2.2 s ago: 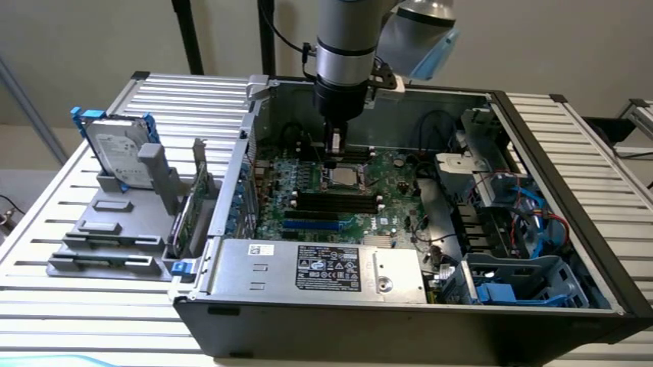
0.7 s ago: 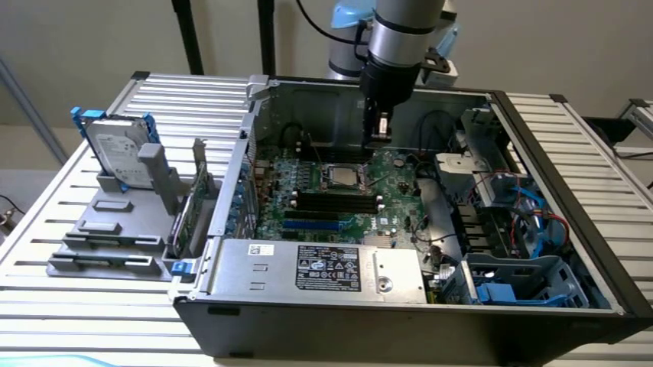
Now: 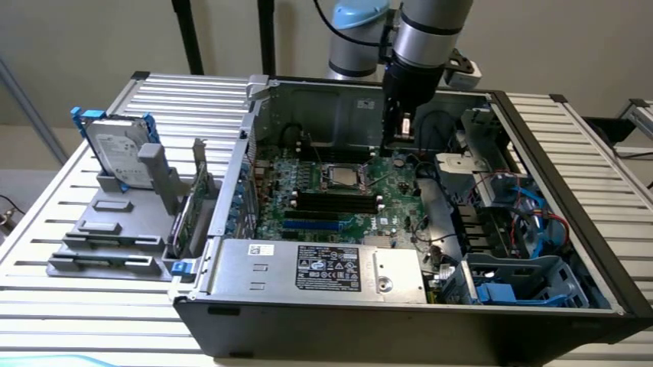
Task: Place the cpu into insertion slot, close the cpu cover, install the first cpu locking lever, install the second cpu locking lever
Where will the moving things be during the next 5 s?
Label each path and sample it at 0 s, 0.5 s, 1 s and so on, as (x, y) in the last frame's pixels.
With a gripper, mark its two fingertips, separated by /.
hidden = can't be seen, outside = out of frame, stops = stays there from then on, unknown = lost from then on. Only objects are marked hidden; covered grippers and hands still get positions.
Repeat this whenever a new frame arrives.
metal CPU socket cover: (382, 172) (382, 172) (382, 172) (382, 172) (380, 172) (377, 170) (373, 169) (369, 167) (364, 166) (356, 167) (351, 169)
gripper: (385, 157)/(385, 157) (396, 157)/(396, 157) (400, 156)/(400, 156) (404, 158)/(404, 158) (403, 163)/(403, 162) (402, 167)/(402, 166) (395, 167)/(395, 167) (387, 166)/(386, 166) (378, 165)/(378, 164) (369, 164)/(369, 164) (358, 165)/(358, 165)

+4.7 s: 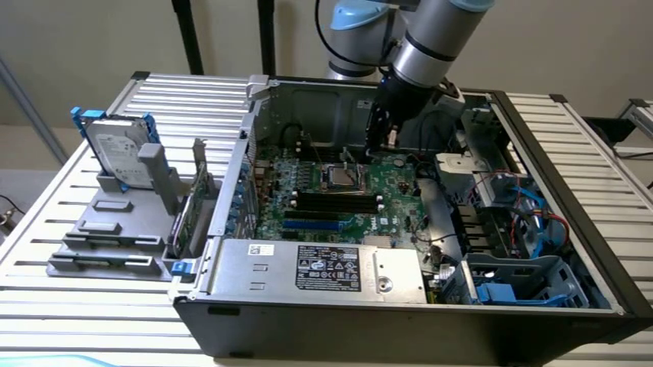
gripper: (365, 164)/(365, 164) (354, 165)/(354, 165) (343, 167)/(343, 166) (333, 169)/(333, 169) (325, 172)/(325, 172) (325, 175)/(325, 175) (324, 178)/(324, 177) (323, 179)/(323, 179) (323, 180)/(323, 180) (323, 179)/(323, 179) (318, 173)/(318, 172)

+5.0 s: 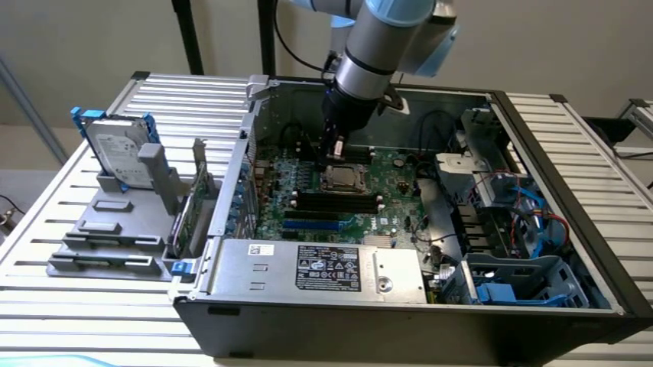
gripper: (318, 173)/(318, 172) (307, 171)/(307, 171) (307, 171)/(307, 170) (307, 171)/(307, 170) (307, 171)/(307, 170) (307, 171)/(307, 170) (302, 170)/(302, 170) (297, 170)/(297, 169) (298, 168)/(298, 168) (298, 164)/(298, 164) (298, 161)/(298, 161)

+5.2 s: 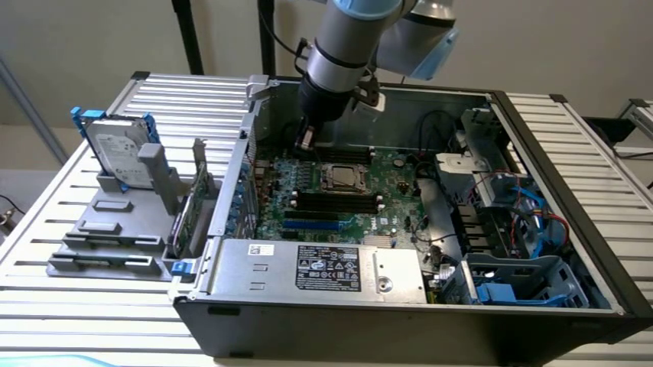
gripper: (298, 160)/(298, 159) (298, 156)/(298, 156) (299, 154)/(299, 154) (300, 153)/(300, 153) (302, 153)/(302, 152) (302, 149)/(303, 149) (302, 148)/(302, 148) (301, 147)/(301, 147) stops

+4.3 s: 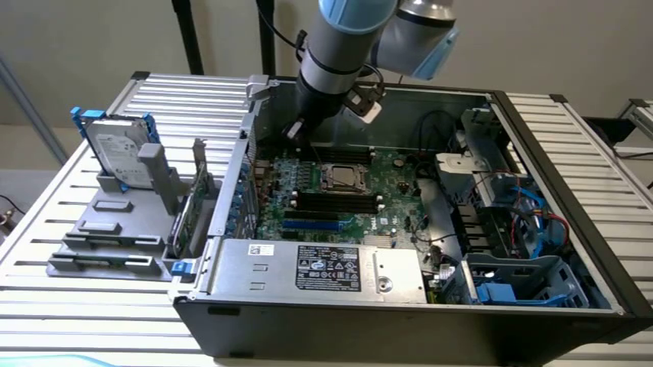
wire CPU locking lever: (315, 150) (316, 149) (317, 149) (318, 149) (325, 150) (331, 151) (334, 152) stops
gripper: (301, 144)/(301, 144) (301, 144)/(301, 143) (301, 141)/(302, 141) (304, 140)/(304, 140) (312, 140)/(312, 140) (324, 141)/(324, 141) (326, 142)/(326, 142) (326, 144)/(326, 144) (326, 148)/(326, 148) (325, 152)/(326, 151) (325, 155)/(325, 155)

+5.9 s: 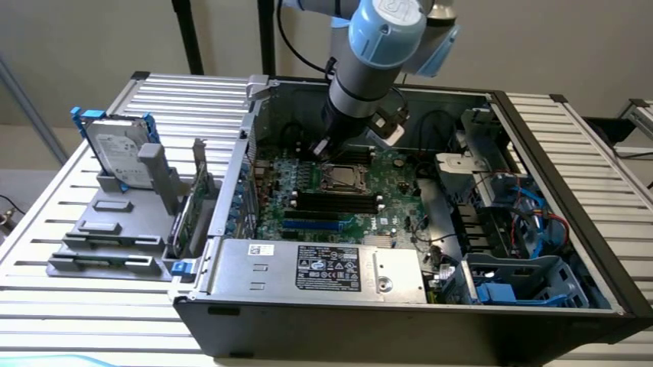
gripper: (327, 160)/(327, 159) (327, 160)/(327, 159) (327, 160)/(327, 160) (328, 161)/(328, 161) (331, 162)/(331, 162) (333, 162)/(333, 162) (334, 162)/(334, 162) (336, 163)/(336, 163) (338, 164)/(339, 164) stops

